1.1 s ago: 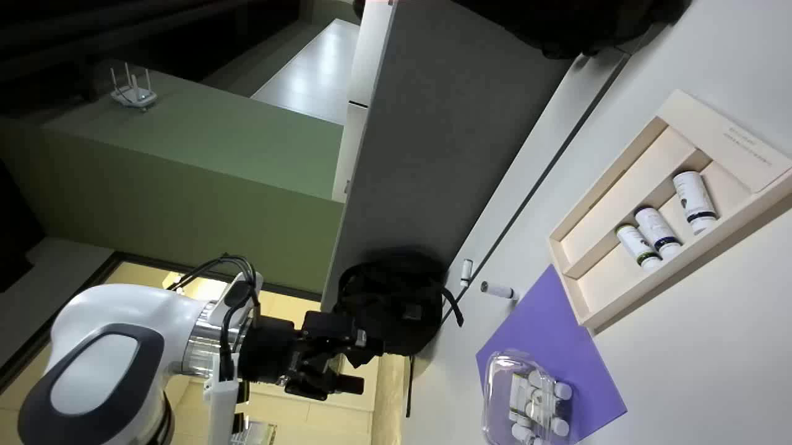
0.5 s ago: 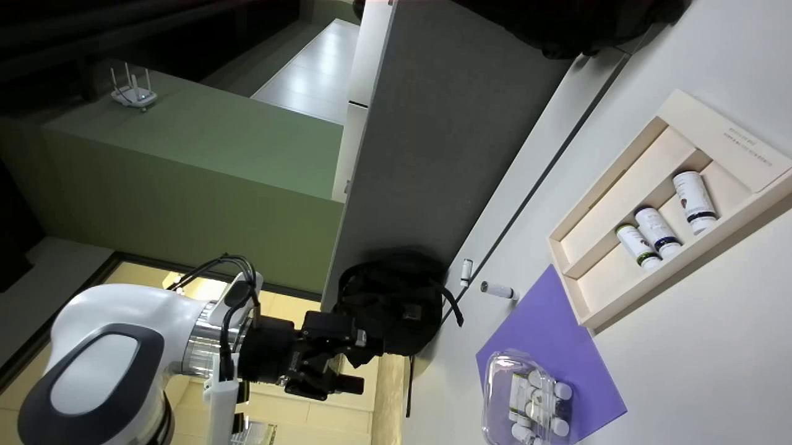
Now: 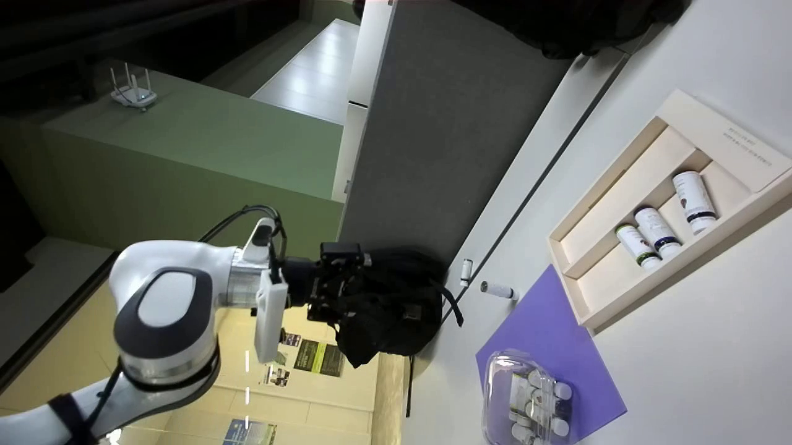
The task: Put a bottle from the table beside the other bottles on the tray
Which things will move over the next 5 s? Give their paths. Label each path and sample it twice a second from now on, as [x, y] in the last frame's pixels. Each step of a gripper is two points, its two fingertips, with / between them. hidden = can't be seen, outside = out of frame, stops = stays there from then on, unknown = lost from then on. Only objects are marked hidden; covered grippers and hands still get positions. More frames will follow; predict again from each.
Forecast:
white bottle with dark band: [497, 290] [497, 290] [497, 290] [497, 290] [496, 290] [493, 287] [495, 284] [515, 282] [534, 279] [556, 282] [578, 281]
gripper: [383, 266]/[370, 305] [414, 238]/[401, 273] [453, 262]/[438, 294] [482, 265]/[466, 298] [500, 269]/[484, 302] [495, 279]/[487, 297] [481, 271]/[474, 285] [470, 239]/[463, 255] [516, 250]/[507, 267] [550, 265]/[540, 282] [562, 267]/[552, 285]

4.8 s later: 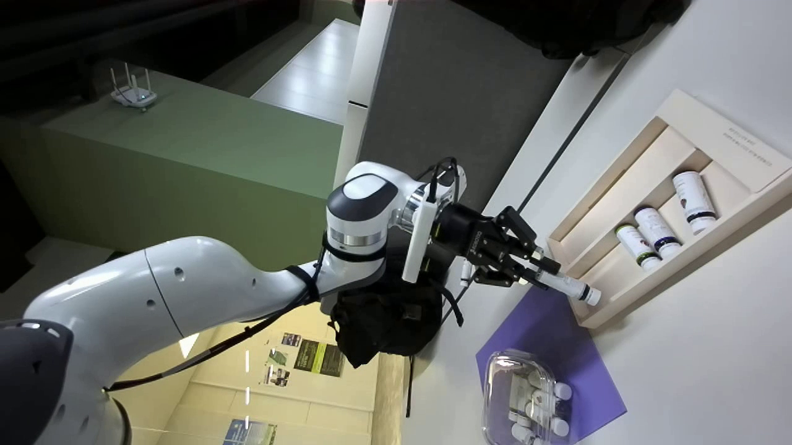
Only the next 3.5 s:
white bottle with dark band: [569, 286] [590, 275] [578, 286] [578, 288] [578, 288] [579, 289] [580, 289] [585, 289]
gripper: [559, 267]/[548, 285] [563, 261]/[549, 286] [545, 225]/[527, 267] [530, 211]/[524, 234] [531, 228]/[529, 235] [544, 249]/[543, 256] [557, 263]/[556, 270] [552, 268]/[550, 275]

